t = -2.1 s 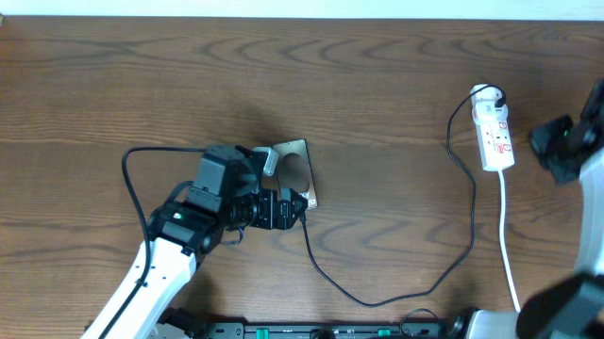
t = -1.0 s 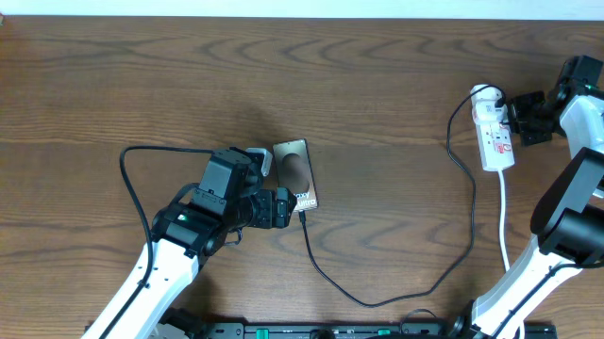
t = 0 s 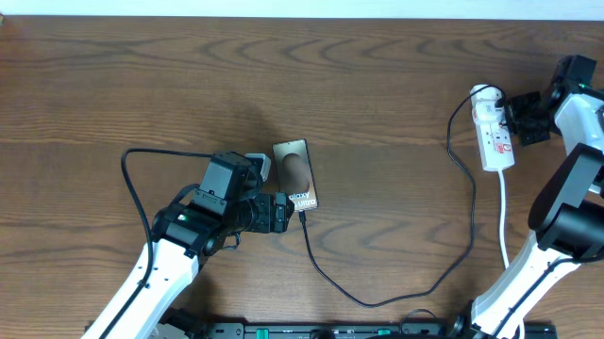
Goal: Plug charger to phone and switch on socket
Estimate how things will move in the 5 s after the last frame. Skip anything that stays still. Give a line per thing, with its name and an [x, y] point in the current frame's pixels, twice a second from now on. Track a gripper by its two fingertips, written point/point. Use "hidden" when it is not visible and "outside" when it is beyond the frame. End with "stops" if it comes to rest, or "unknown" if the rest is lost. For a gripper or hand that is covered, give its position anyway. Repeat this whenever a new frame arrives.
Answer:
robot's right gripper: [505, 122]/[505, 122] [502, 122]/[502, 122] [527, 106]/[527, 106] outside outside outside outside outside outside outside outside

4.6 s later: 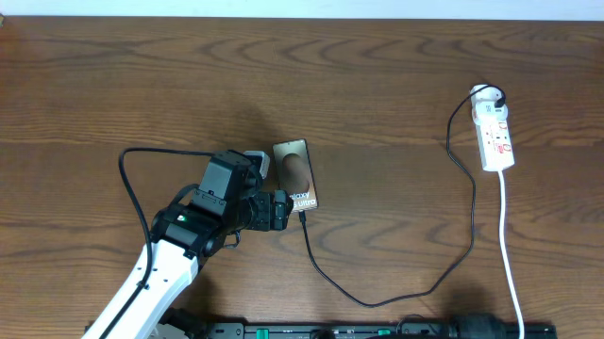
robot's right gripper: outside outside outside outside outside [586, 239]/outside [545, 201]/[568, 230] [522, 177]/[544, 194] [490, 176]/[530, 187] [466, 181]/[515, 193] [455, 188]/[506, 196]

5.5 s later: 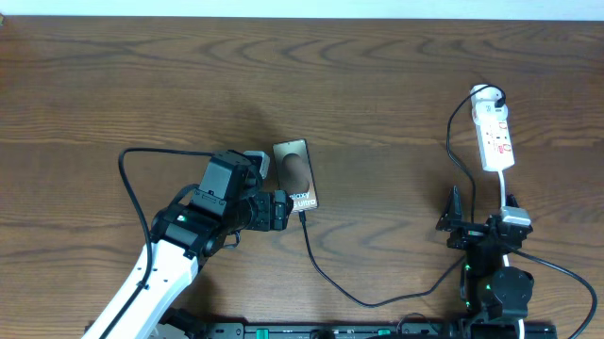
robot's left gripper: [255, 199]/[293, 203] [255, 199]/[293, 204] [241, 202]/[280, 205] [211, 192]/[253, 192] [166, 194]/[209, 193] [171, 184]/[215, 188] [169, 191]/[214, 195] stops

